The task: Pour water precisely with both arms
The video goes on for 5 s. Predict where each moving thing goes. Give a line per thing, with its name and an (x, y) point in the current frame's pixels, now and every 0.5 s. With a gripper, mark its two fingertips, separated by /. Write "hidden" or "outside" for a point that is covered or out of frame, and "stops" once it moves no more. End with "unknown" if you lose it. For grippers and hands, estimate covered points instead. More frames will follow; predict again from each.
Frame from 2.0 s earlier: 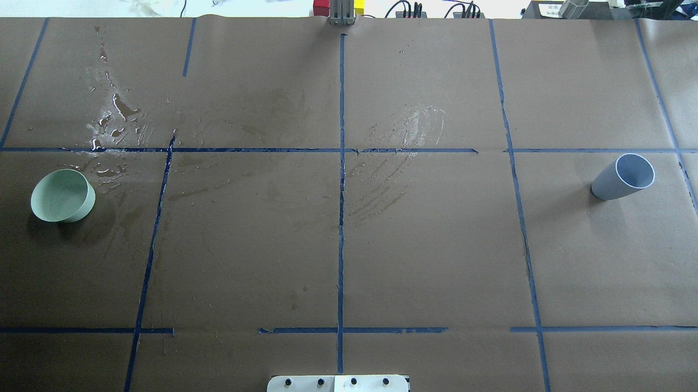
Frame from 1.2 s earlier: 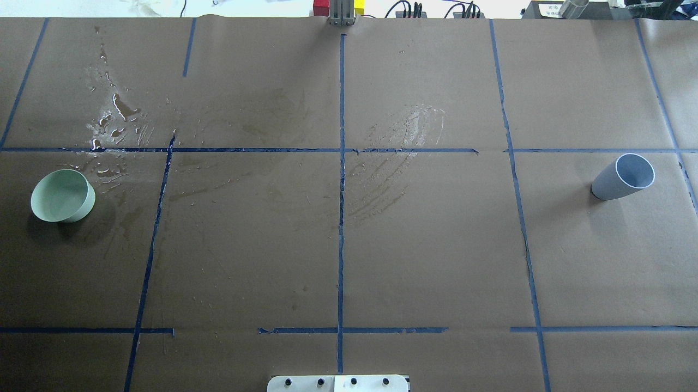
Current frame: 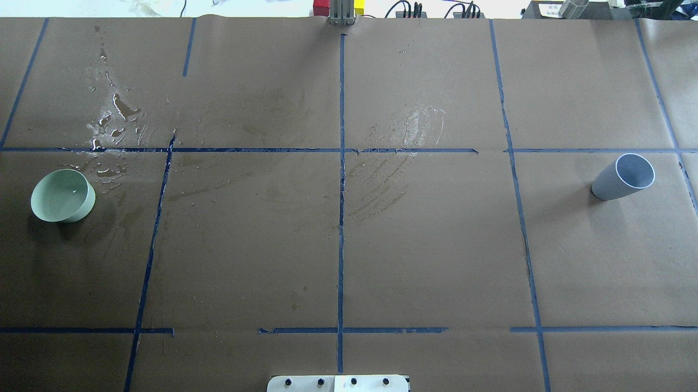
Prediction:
pale green bowl: (62, 196) (62, 196) (62, 196) (62, 196) (73, 192) (98, 173) (188, 150) (299, 160) (317, 167) (329, 172) (340, 178)
robot's left gripper: outside outside/(33, 187) (14, 200)/(46, 194) (34, 198)/(49, 195) (49, 195)/(50, 195) (80, 174)/(81, 174) (175, 157)/(176, 156) (272, 168)/(273, 168) (320, 184)/(321, 183) (317, 186)/(318, 186) (310, 187)/(319, 184)

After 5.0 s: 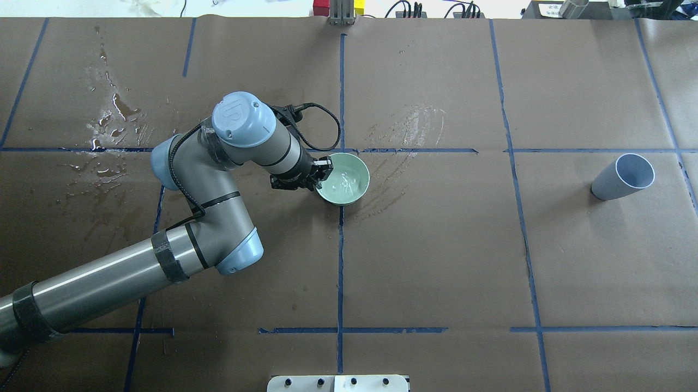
robot's left gripper: (310, 187)/(320, 184) (283, 179)/(316, 169) (201, 174)/(244, 171) (113, 170)/(159, 174) (121, 174)/(167, 174) (125, 176)/(171, 176) stops
robot's right gripper: outside outside outside outside (685, 161)/outside (637, 183)/(684, 183) (606, 202)/(653, 203) (604, 204)/(650, 206) (608, 196)/(653, 200) (597, 191)/(641, 195) (590, 187)/(633, 192)

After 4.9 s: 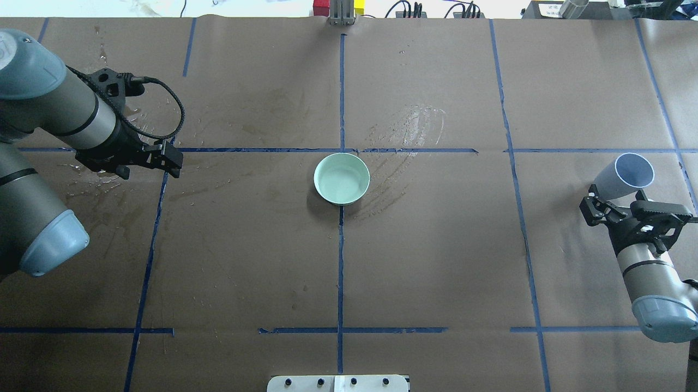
tall blue cup: (623, 176) (621, 173) (625, 175) (627, 175) (629, 174) (630, 174) (627, 172) (630, 171) (632, 169) (611, 164) (576, 155)
robot's right gripper: (593, 188)/(636, 193) (587, 186)/(630, 190) (593, 184)/(637, 189) (598, 182)/(642, 187) (604, 178)/(649, 183) (604, 173)/(649, 179) (598, 170)/(641, 176) (603, 168)/(645, 174) (607, 166)/(645, 171) (602, 163)/(643, 165) (554, 151)/(595, 147)

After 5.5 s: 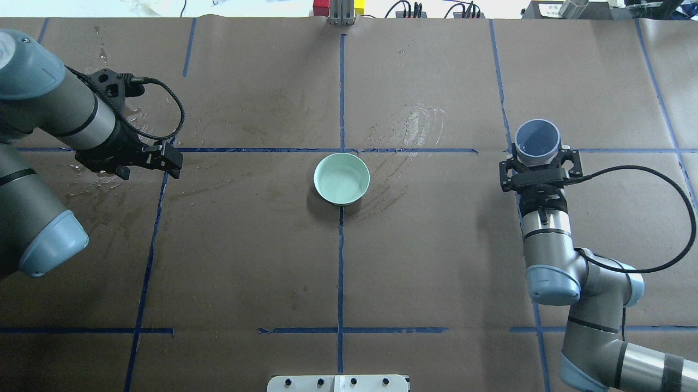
tall blue cup: (537, 146) (487, 146) (437, 146) (397, 150) (391, 153) (391, 154) (392, 155) (390, 154) (386, 150) (383, 145) (401, 137)
robot's right gripper: (503, 146)/(541, 138) (444, 145)/(480, 134) (410, 151)/(441, 137) (388, 157)/(413, 141) (380, 159)/(401, 142) (382, 160)/(399, 141) (383, 160)/(398, 141) (383, 160)/(398, 141) (380, 158)/(396, 139) (371, 152)/(397, 135) (384, 145)/(420, 134)

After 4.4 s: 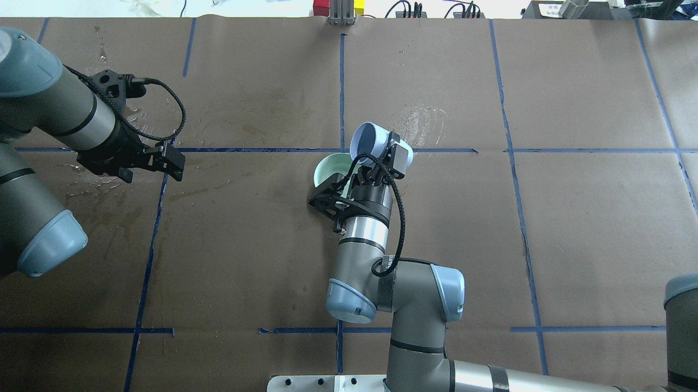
tall blue cup: (381, 147) (389, 138) (437, 133) (519, 148) (569, 155) (617, 164) (630, 169) (639, 172) stops
robot's left gripper: (132, 178)/(178, 176) (134, 177)/(180, 176) (137, 175)/(183, 174) (139, 174)/(185, 173) (142, 172)/(188, 171) stops
robot's right gripper: (373, 154)/(395, 136) (378, 146)/(411, 134) (417, 141)/(456, 135) (493, 151)/(532, 149) (560, 158)/(600, 157) (592, 163)/(629, 163) (606, 169)/(644, 169) (614, 171)/(651, 172) stops

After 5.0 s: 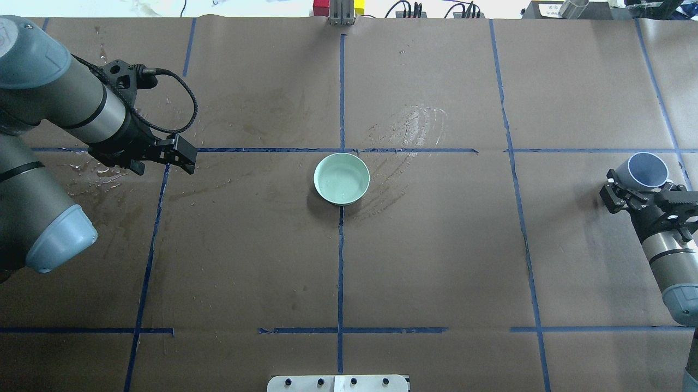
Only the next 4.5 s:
robot's left gripper: (144, 170)/(190, 169) (145, 170)/(190, 169) (144, 170)/(190, 169) (144, 170)/(190, 170) (144, 171)/(190, 170) (144, 170)/(190, 170) (145, 170)/(191, 169) (169, 175)/(215, 174) (213, 182)/(258, 179) (254, 177)/(297, 170)
robot's right gripper: (612, 170)/(655, 171) (629, 170)/(673, 171) (632, 169)/(675, 171) (627, 165)/(670, 166) (626, 162)/(671, 161) (629, 151)/(675, 148) (656, 126)/outside (693, 111)/outside outside outside

